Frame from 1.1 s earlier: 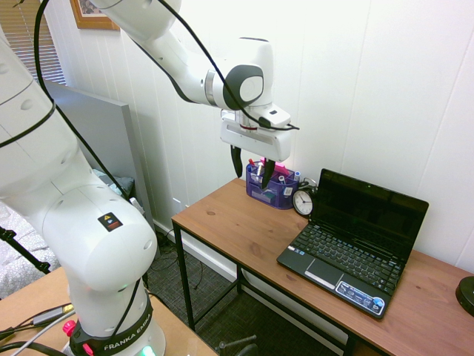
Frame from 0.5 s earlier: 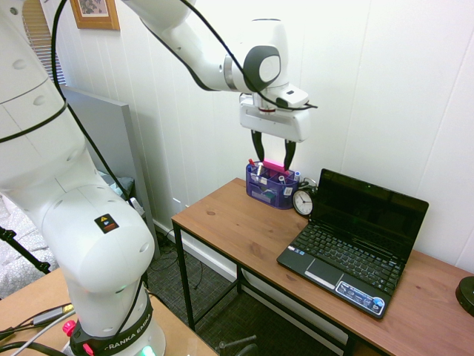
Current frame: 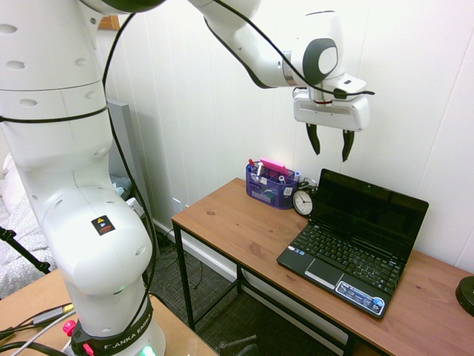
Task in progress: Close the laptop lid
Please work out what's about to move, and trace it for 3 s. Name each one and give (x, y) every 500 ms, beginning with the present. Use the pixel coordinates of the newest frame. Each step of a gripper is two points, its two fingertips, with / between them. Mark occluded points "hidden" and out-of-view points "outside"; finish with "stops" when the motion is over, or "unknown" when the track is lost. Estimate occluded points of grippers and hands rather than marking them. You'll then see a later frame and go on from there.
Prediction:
black laptop: (355, 243) (355, 243) (355, 243) (355, 243) (355, 243) (351, 250) (345, 262)
robot gripper: (318, 154)/(344, 162) (345, 160)/(373, 167) (361, 166)/(387, 175) (365, 176)/(385, 183) (369, 186)/(377, 190) (366, 208)/(369, 209) (359, 235)/(361, 235)

